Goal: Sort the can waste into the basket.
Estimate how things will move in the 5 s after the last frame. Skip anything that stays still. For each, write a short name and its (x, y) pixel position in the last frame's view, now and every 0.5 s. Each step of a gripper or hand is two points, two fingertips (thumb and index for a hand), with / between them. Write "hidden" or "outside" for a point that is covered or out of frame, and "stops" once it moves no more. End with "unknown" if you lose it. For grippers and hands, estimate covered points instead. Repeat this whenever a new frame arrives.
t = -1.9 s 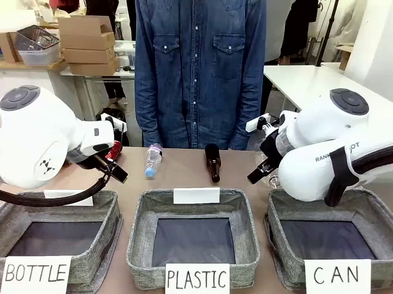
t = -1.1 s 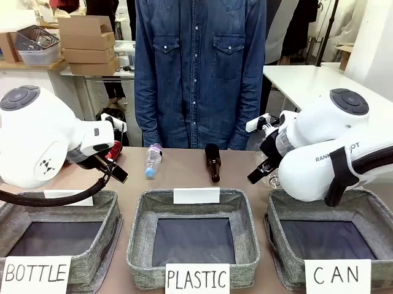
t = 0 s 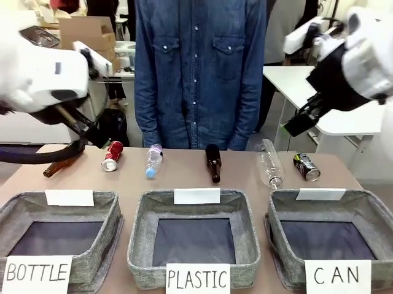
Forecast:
small plastic bottle with blue cap: (154, 160) (154, 160) (154, 160) (154, 160) (154, 160) (152, 160) (168, 142) (186, 82) (182, 152) (178, 213) (177, 237)
hand on the left: outside outside outside outside (171, 128)/(170, 137) (164, 159)/(155, 161) (175, 132)/(165, 147) (176, 76)/(198, 92) (180, 137)/(191, 153) (184, 187)/(185, 204) (188, 197)/(184, 215)
robot's left gripper: (103, 144)/(78, 123) (112, 158)/(96, 140) (36, 121)/(48, 131) (37, 104)/(45, 122) (50, 113)/(53, 128) (44, 113)/(45, 127) (72, 121)/(67, 135) outside outside/(4, 127) (37, 92)/(49, 113) (37, 97)/(38, 116)
robot's right gripper: (308, 106)/(282, 129) (300, 114)/(277, 130) (343, 109)/(342, 89) (371, 103)/(374, 70) (371, 106)/(375, 72) stops

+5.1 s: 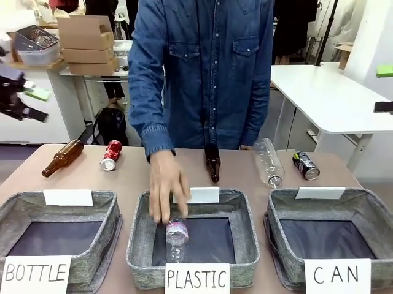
crushed red can: (112, 156) (112, 156) (112, 156) (112, 156) (112, 156) (111, 156) (109, 144) (81, 136) (53, 149) (73, 154) (106, 154)
large clear plastic bottle: (269, 163) (269, 163) (269, 163) (269, 163) (269, 163) (269, 163) (269, 163) (250, 151) (217, 97) (205, 125) (199, 176)
hand on the left: (189, 198)/(184, 217) (175, 139)/(170, 146) (162, 146)/(157, 153) outside outside outside outside outside outside outside outside
hand on the right: (241, 149)/(244, 155) outside outside outside outside (232, 124)/(229, 129) (253, 151)/(271, 156) (237, 134)/(261, 145) (225, 84)/(213, 110) (211, 105)/(209, 132) (197, 146)/(217, 170)
robot's left gripper: (51, 99)/(50, 118) (96, 116)/(79, 127) (111, 140)/(89, 145) (119, 160)/(96, 163) (111, 163)/(106, 163) (113, 163)/(103, 163) (112, 155)/(101, 154) (76, 142)/(70, 136) (36, 174)/(46, 157) (42, 178)/(49, 163) (90, 169)/(102, 155)

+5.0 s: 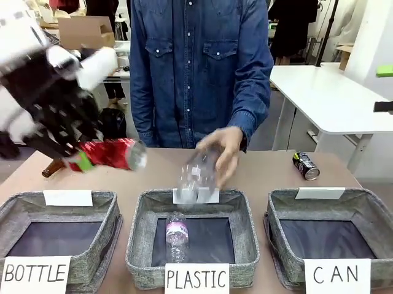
small plastic bottle with blue cap: (177, 241) (173, 240) (169, 240) (165, 239) (161, 239) stops
crushed red can: (106, 154) (109, 156) (113, 158) (117, 159) (120, 161) (96, 156) (202, 166) (318, 189) (325, 196) (333, 203) (320, 241)
large clear plastic bottle: (199, 176) (199, 190) (198, 204) (198, 219) (198, 233) (198, 239) stops
brown glass bottle: (64, 157) (64, 157) (64, 157) (64, 157) (64, 157) (64, 157) (64, 157) (66, 158) (68, 158) (71, 159) (107, 144)
hand on the left: outside outside outside outside outside outside outside outside outside (87, 157)/(64, 156) (117, 140)/(102, 144)
hand on the right: (197, 146)/(217, 170) (203, 148)/(220, 167) (209, 149)/(222, 165) (216, 150)/(225, 162) (222, 151)/(227, 160) (223, 152)/(228, 159) (224, 152)/(228, 159) outside outside outside outside
robot's left gripper: (90, 169)/(102, 155) (19, 161)/(36, 145) (19, 161)/(36, 145) (19, 161)/(36, 145) outside/(1, 161) (52, 171)/(66, 153) (201, 187)/(203, 170) (320, 195)/(315, 179) (329, 193)/(323, 177) (327, 209)/(319, 185) (333, 204)/(322, 174)
robot's right gripper: (373, 107)/(377, 72) (373, 106)/(377, 72) (373, 106)/(377, 72) (373, 106)/(377, 72) (390, 107)/outside outside outside outside outside outside outside

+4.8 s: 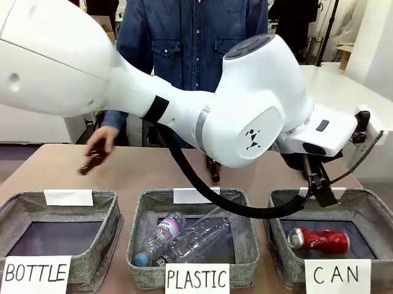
crushed red can: (319, 240) (321, 242) (324, 245) (327, 247) stops
brown glass bottle: (96, 155) (125, 127) (154, 99) (182, 72) (118, 151) (107, 168) (96, 184) (85, 201) (74, 218) (65, 231) (65, 231)
hand on the left: (109, 151)/(87, 154) (130, 124)/(124, 128) (151, 98)/(162, 102) (172, 72)/(200, 76) (128, 137)/(109, 155) outside outside outside outside outside outside
robot's left gripper: (332, 205)/(323, 181) (332, 198)/(319, 166) (311, 171)/(292, 136) (138, 133)/(125, 109) (1, 111)/outside (1, 111)/outside (1, 111)/outside outside (108, 112)/(99, 119) (119, 127)/(129, 144) (107, 124)/(118, 143)
robot's right gripper: outside outside outside outside outside (386, 160)/(388, 127) (387, 160)/(388, 126) (374, 152)/(378, 116) (320, 134)/(327, 95) (318, 135)/(325, 96) (316, 136)/(322, 98)

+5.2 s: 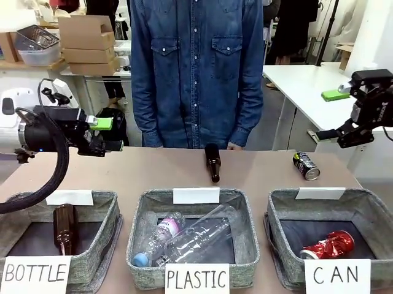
dark brown glass bottle: (213, 162) (213, 162) (215, 158) (211, 102) (204, 50) (198, 45) (181, 69) (144, 128) (107, 187) (88, 228) (91, 227)
hand on the left: outside outside outside outside outside (181, 98)/(184, 112) (178, 65)/(182, 85) (149, 123)/(136, 139) (120, 182)/(91, 192) (99, 219)/(70, 234) (114, 195)/(95, 206)
hand on the right: (228, 149)/(232, 156) (208, 149)/(221, 161) (207, 147)/(222, 161) (216, 91)/(204, 107) (216, 54)/(190, 56) (211, 50)/(190, 53) (213, 67)/(202, 72) (222, 108)/(219, 114) (232, 149)/(235, 156) stops
robot's left gripper: (112, 126)/(122, 145) (108, 124)/(119, 143) (108, 124)/(120, 144) (109, 125)/(120, 144) (101, 130)/(112, 149) (81, 143)/(92, 165) (87, 140)/(98, 162) (87, 140)/(98, 162) (73, 138)/(84, 160) outside outside
robot's right gripper: (317, 136)/(322, 98) (317, 136)/(322, 98) (323, 141)/(302, 122) (331, 137)/(307, 120) (345, 136)/(316, 127) (336, 152)/(309, 144) (316, 167)/(293, 159) (303, 168)/(296, 165) (298, 168)/(298, 168) (303, 170)/(293, 167) (302, 169)/(293, 165)

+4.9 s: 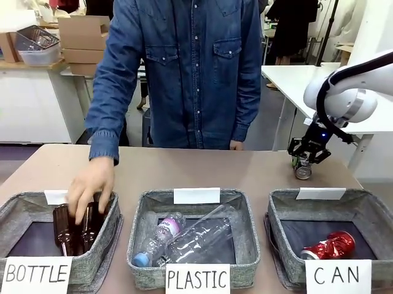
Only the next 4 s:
crushed red can: (327, 247) (327, 247) (327, 247) (327, 247) (325, 245) (316, 234) (308, 225) stops
crushed black can: (302, 166) (307, 152) (326, 170) (346, 189) (358, 208) (343, 228) (330, 243) stops
hand on the left: (101, 212)/(77, 224) (167, 128)/(166, 135) outside outside outside outside outside outside outside
hand on the right: (231, 148)/(234, 155) (227, 151)/(231, 157) (226, 151)/(229, 157) (224, 150)/(228, 157) (223, 150)/(227, 157) (223, 150)/(226, 157) (222, 150)/(226, 157) (219, 151)/(223, 158) (217, 153)/(221, 159)
robot's left gripper: outside (10, 114)/(31, 141) (95, 168)/(103, 193) (102, 184)/(107, 207) stops
robot's right gripper: (302, 169)/(293, 166) (306, 158)/(297, 153) (330, 156)/(319, 151) (350, 210)/(345, 211) (356, 204)/(347, 206) (353, 200)/(345, 203) (334, 177)/(328, 160) (328, 136)/(330, 97) (329, 145)/(328, 110)

